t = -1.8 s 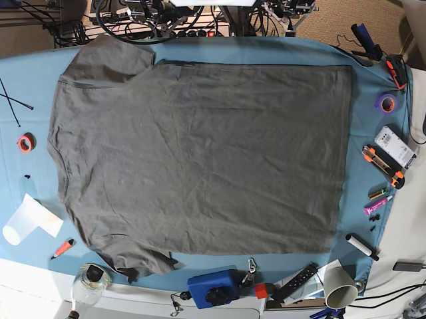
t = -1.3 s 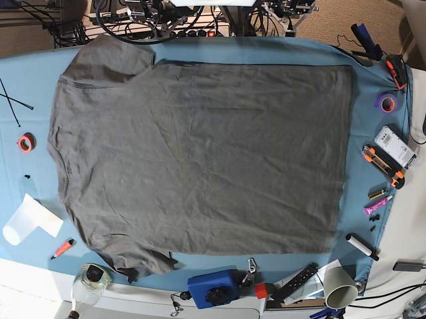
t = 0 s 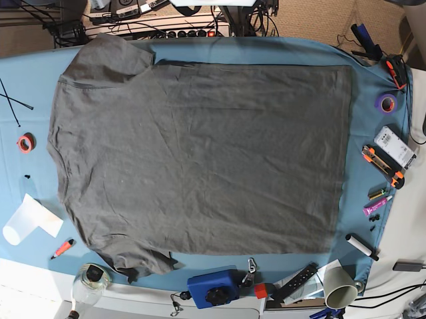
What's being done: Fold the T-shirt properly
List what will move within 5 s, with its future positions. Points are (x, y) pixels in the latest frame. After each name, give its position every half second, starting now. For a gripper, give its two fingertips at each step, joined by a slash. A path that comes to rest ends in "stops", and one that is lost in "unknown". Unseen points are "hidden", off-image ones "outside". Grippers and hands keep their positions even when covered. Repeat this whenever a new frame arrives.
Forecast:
robot's left gripper: outside outside (314, 25)/(313, 25) (314, 31)/(313, 30) (314, 36)/(313, 36) (314, 41)/(313, 41) (314, 42)/(314, 42) (315, 51)/(314, 51) (336, 75)/(319, 75) (371, 80)/(356, 84) (348, 87)/(335, 91)
robot's right gripper: outside outside (61, 21)/(56, 20) (62, 34)/(51, 34) (69, 43)/(57, 43) (68, 52)/(56, 51) (91, 56)/(80, 55) (106, 57)/(95, 58) stops

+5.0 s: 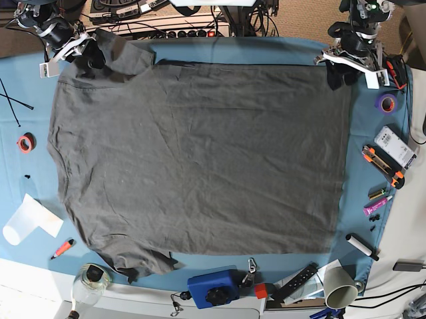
grey T-shirt: (194, 158) (194, 158) (195, 158) (195, 155) (194, 141) (196, 130) (196, 135) (195, 143) (194, 146) (196, 141) (198, 143)
robot's left gripper: (348, 87)/(335, 91) (347, 78)/(335, 82) (334, 85)/(332, 85) (338, 81)/(336, 82) (337, 65)/(336, 65) (352, 53)/(350, 53) (354, 64)/(352, 65) (354, 81)/(352, 81) (347, 95)/(345, 95) (362, 69)/(360, 69) (370, 73)/(368, 74)
robot's right gripper: (107, 56)/(95, 56) (107, 56)/(95, 56) (104, 54)/(100, 54) (100, 48)/(100, 48) (85, 31)/(85, 31) (86, 21)/(85, 21) (80, 43)/(79, 43) (74, 63)/(74, 63) (60, 78)/(60, 78) (70, 62)/(69, 62) (79, 49)/(78, 49)

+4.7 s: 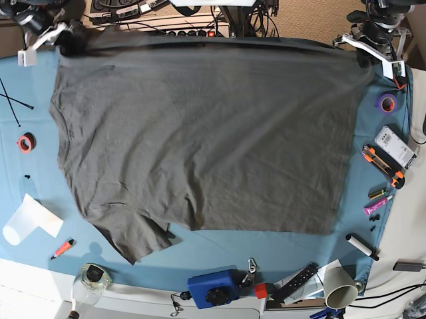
grey T-shirt: (198, 137) (198, 146) (197, 155) (195, 160) (193, 162) (192, 165) (192, 168) stops
robot's left gripper: (368, 66)/(366, 66) (372, 83)/(370, 83) (355, 101)/(353, 102) (360, 122)/(358, 123) (359, 140)/(356, 140) (335, 150)/(333, 150) (331, 166)/(329, 166) (331, 177)/(329, 177) (334, 181)/(328, 181) (346, 193)/(334, 192) (365, 156)/(351, 158)
robot's right gripper: (77, 47)/(77, 47) (77, 56)/(76, 56) (68, 77)/(67, 77) (75, 84)/(74, 84) (78, 106)/(77, 106) (77, 117)/(76, 117) (77, 125)/(76, 125) (78, 141)/(77, 140) (79, 143)/(77, 143) (69, 156)/(61, 155) (66, 154)/(58, 152)

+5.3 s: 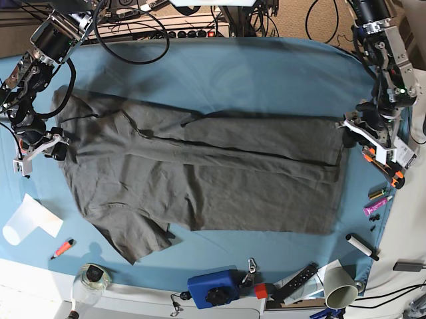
grey T-shirt: (192, 170) (192, 170) (192, 170) (192, 170) (191, 168) (190, 165) (189, 163) (190, 160) stops
robot's left gripper: (360, 147)/(346, 148) (344, 140)/(332, 142) (339, 140)/(327, 142) (336, 139)/(324, 141) (336, 139)/(323, 141) (329, 134)/(328, 135) (330, 127)/(329, 127) (336, 127)/(335, 127) stops
robot's right gripper: (67, 151)/(59, 149) (52, 148)/(45, 145) (51, 109)/(45, 106) (72, 103)/(66, 99) (79, 108)/(76, 105) (74, 104)/(73, 104) (54, 97)/(53, 96) (53, 95)/(52, 94) (60, 100)/(52, 97) (39, 83)/(28, 79) (57, 86)/(46, 81)

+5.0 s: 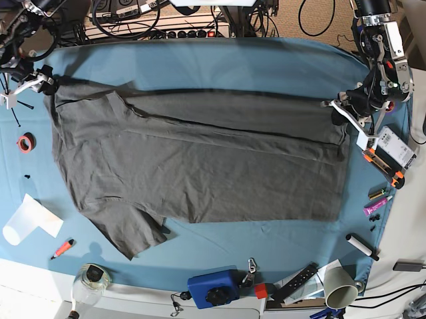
grey T-shirt: (190, 158) (190, 158) (191, 157) (190, 153) (193, 135) (193, 129) stops
robot's left gripper: (337, 125)/(335, 125) (337, 125)/(336, 125) (339, 125)/(337, 125) (339, 119)/(338, 119) (347, 92)/(345, 92) (346, 81)/(344, 81) (354, 85)/(344, 85) (367, 119)/(355, 118) (357, 133)/(345, 130) (344, 130)/(332, 126) (341, 129)/(329, 125)
robot's right gripper: (57, 86)/(46, 81) (73, 93)/(62, 89) (72, 92)/(70, 91) (61, 86)/(59, 86) (54, 78)/(52, 77) (50, 76)/(49, 75) (53, 79)/(48, 78) (17, 103)/(13, 102) (23, 135)/(18, 134) (44, 195)/(39, 194) (70, 198)/(56, 197)

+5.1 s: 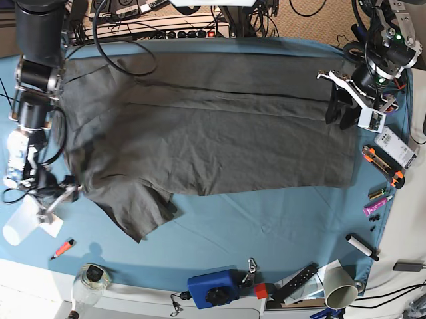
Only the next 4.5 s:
robot's left gripper: (340, 129)/(328, 125) (340, 129)/(328, 125) (340, 129)/(328, 125) (341, 129)/(328, 125) (341, 129)/(328, 125) (341, 129)/(328, 125) (341, 129)/(328, 125) (340, 129)/(328, 125) (340, 129)/(328, 125) (360, 147)/(347, 145)
robot's right gripper: (78, 191)/(63, 190) (89, 173)/(86, 173) (92, 161)/(91, 161) (98, 138)/(97, 139) (93, 123)/(92, 123) (94, 124)/(84, 127) (78, 168)/(69, 168) (78, 188)/(67, 187) (105, 179)/(96, 177) (111, 183)/(101, 181)

